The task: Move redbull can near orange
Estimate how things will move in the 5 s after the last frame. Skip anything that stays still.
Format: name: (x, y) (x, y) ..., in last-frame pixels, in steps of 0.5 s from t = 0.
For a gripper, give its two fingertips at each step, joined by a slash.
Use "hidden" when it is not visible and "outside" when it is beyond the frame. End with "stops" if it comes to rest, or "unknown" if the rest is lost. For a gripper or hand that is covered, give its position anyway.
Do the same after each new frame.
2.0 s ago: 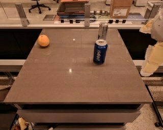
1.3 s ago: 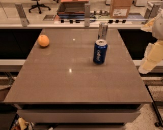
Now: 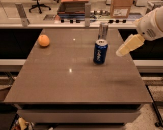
robot gripper: (118, 54)/(133, 23) (116, 50)/(130, 23) (113, 47)/(127, 23) (110, 43)/(124, 23) (106, 40)/(120, 22) (102, 36)/(117, 21) (98, 34)/(113, 21) (97, 34)/(110, 22) (96, 35)/(109, 23) (93, 35)/(104, 24) (92, 33)/(100, 25)

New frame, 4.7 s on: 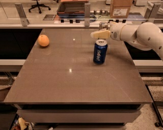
silver Red Bull can: (103, 32) (101, 33) (99, 33) (98, 34) (98, 33) (98, 30) (98, 27) (95, 24) (89, 22) (81, 21) (74, 23)
robot gripper: (91, 35)/(103, 24) (93, 32)/(99, 26) (93, 31)/(97, 26) (93, 30)/(96, 27) (93, 29)/(97, 26) (94, 26)/(97, 22) (94, 21)/(97, 18) (90, 18)/(94, 15) (83, 16)/(87, 12) (75, 14)/(79, 11) (67, 16)/(71, 13)

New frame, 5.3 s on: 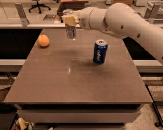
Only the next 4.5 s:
silver Red Bull can: (70, 24) (65, 27) (61, 30) (58, 34) (57, 37) (56, 38) stops
blue Pepsi can: (100, 52) (100, 52) (100, 52) (100, 52) (100, 52) (102, 50) stops
robot gripper: (62, 18)/(67, 14) (57, 21)/(62, 17) (53, 25)/(58, 21) (50, 29)/(55, 25) (49, 32)/(54, 28) (49, 33)/(54, 30) (49, 34)/(54, 30) (47, 35)/(54, 30) (44, 39)/(57, 29) (42, 41)/(59, 29)

